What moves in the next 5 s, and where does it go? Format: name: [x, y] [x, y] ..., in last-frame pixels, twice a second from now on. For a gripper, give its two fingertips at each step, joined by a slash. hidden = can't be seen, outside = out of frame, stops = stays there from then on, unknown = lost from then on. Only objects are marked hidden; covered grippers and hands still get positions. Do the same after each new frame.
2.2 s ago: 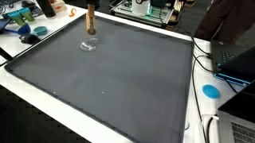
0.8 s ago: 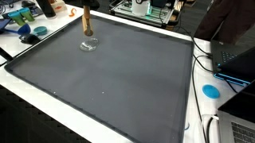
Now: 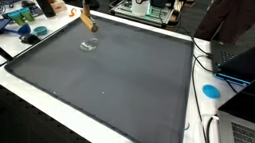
wooden hand roller: [88, 19] [88, 13] [87, 6] [86, 3] [86, 3] [91, 14] [92, 24] [90, 30] [89, 33] [87, 36] [85, 38]
gripper: [80, 0]/outside outside outside outside outside outside [88, 12]/[93, 7] [85, 19]/[90, 15] [85, 21]/[90, 17] [82, 23]/[87, 20] [80, 25]/[86, 21]

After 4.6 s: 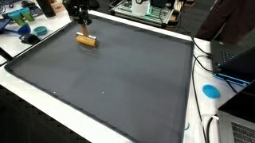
wooden hand roller: [86, 37] [85, 38] [84, 39] [83, 40] [82, 41] [81, 42] [80, 43] [78, 43] [73, 35] [72, 21] [84, 14]
gripper: [81, 24]/[86, 20] [80, 25]/[86, 21] [79, 26]/[85, 22] [77, 27]/[83, 23] [76, 28]/[82, 24] [75, 29]/[81, 25] [74, 29]/[80, 26] [73, 29]/[79, 25] [67, 18]/[75, 16] outside outside

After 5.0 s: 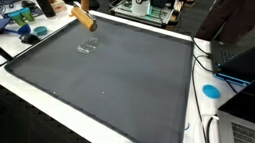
wooden hand roller: [84, 14] [92, 19] [94, 25] [95, 27] [96, 29] [96, 29] [95, 29] [96, 29] [93, 26] [86, 22] [74, 18]
gripper: outside outside [92, 7]/[104, 8] [95, 14]/[106, 15] [95, 16]/[106, 17] [95, 16]/[106, 17] [95, 16]/[105, 16] [94, 15]/[104, 14] [87, 10]/[98, 9] [76, 2]/outside outside

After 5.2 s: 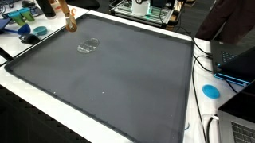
wooden hand roller: [69, 17] [67, 18] [68, 19] [68, 19] [68, 18] [68, 18] [68, 17] [70, 16] [74, 15] [79, 16] [84, 16]
gripper: outside outside [54, 1]/outside [55, 2]/[65, 1] [56, 0]/outside outside outside outside outside outside outside

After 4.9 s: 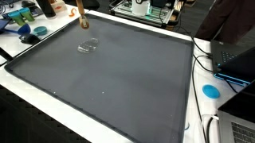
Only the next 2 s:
wooden hand roller: [83, 16] [88, 16] [94, 15] [95, 13] [93, 10]

